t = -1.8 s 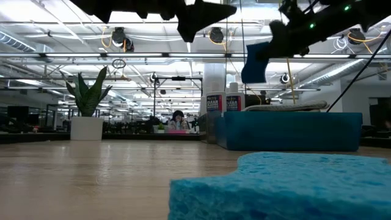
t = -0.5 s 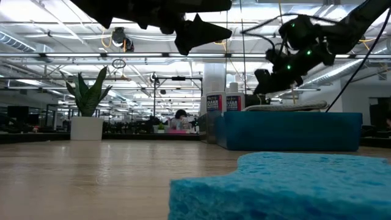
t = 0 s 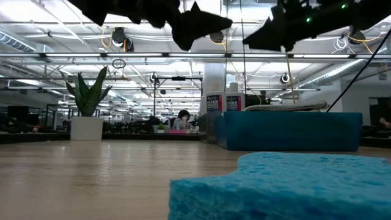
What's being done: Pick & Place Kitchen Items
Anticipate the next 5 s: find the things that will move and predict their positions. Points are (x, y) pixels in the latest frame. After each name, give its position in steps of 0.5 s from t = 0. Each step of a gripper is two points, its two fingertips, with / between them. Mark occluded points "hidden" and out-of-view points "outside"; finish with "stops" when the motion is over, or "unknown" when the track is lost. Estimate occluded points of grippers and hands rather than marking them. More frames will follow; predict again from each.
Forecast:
blue sponge: (293, 191) (293, 191) (293, 191) (293, 191) (292, 190) (293, 190) (290, 174) (267, 151) (238, 152) stops
robot's left gripper: (231, 23)/outside (241, 70)/(226, 68) (255, 109)/(254, 109) (246, 135)/(246, 135) (227, 166)/(227, 166) (239, 131)/(238, 131) (259, 145)/(259, 145) (236, 143)/(235, 144) (191, 81)/(190, 81) (171, 66)/(170, 66) (169, 68)/(168, 67)
robot's right gripper: (247, 41)/(251, 45) (248, 35)/(250, 40) (247, 38)/(250, 41) (249, 38)/(250, 41) (251, 36)/(252, 39) (251, 33)/(251, 37) (251, 34)/(251, 37) (251, 34)/(252, 37) (258, 26)/(248, 36) (262, 130)/(243, 126) (237, 112)/(223, 114)

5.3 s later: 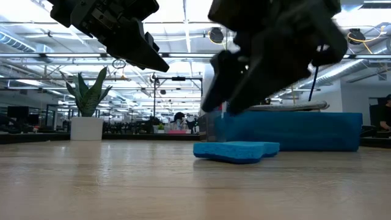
blue sponge: (236, 152) (235, 150) (230, 147) (228, 147) (226, 144) (221, 117) (233, 72) (235, 43) (241, 6) (265, 0) (286, 3)
robot's left gripper: (169, 68)/(168, 67) (169, 68)/(168, 67) (170, 67)/(169, 66) (170, 67)/(169, 66) (170, 67)/(169, 66) (170, 67)/(169, 66) (170, 67)/(169, 66) (170, 67)/(169, 66) (173, 63)/(172, 62) (174, 61)/(173, 60) (180, 51)/(179, 50)
robot's right gripper: (234, 103)/(213, 105) (248, 139)/(222, 132) (245, 147)/(225, 140) (236, 144)/(230, 142) (233, 132)/(233, 132) (230, 101)/(230, 101) (242, 39)/(242, 39) (239, 13)/(239, 13) outside outside outside

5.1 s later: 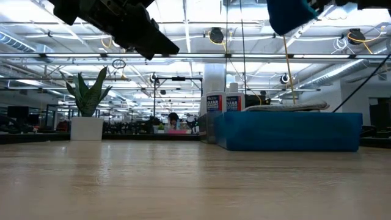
blue sponge: (289, 4) (290, 6) (291, 8) (289, 11) (285, 18) (272, 30) (264, 51) (265, 70) (268, 85) (269, 102) hidden
robot's left gripper: (179, 50)/(178, 49) (147, 26)/(146, 25) (116, 29)/(115, 28) (99, 44)/(98, 43) (100, 57)/(99, 56) (101, 60)/(101, 59) stops
robot's right gripper: outside outside outside outside outside (277, 5)/(277, 5) (264, 29)/(264, 29) (263, 50)/(263, 50) (267, 67)/(267, 67) (267, 94)/(267, 94) (261, 87)/(269, 89)

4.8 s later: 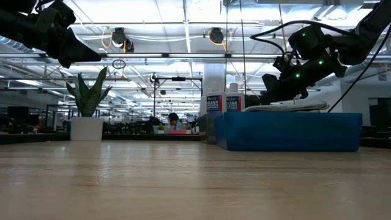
robot's left gripper: (102, 59)/(101, 59) (102, 59)/(101, 59) (102, 59)/(101, 59) (100, 59)/(100, 58) (89, 41)/(88, 40) (95, 46)/(94, 45) stops
robot's right gripper: (264, 95)/(267, 96) (264, 61)/(274, 66) (278, 26)/(283, 40) (279, 25)/(281, 43) outside/(294, 20) (317, 2)/(299, 23) (301, 46)/(292, 59) (298, 75)/(293, 82) (298, 76)/(293, 82) (298, 72)/(293, 81) (311, 43)/(298, 57)

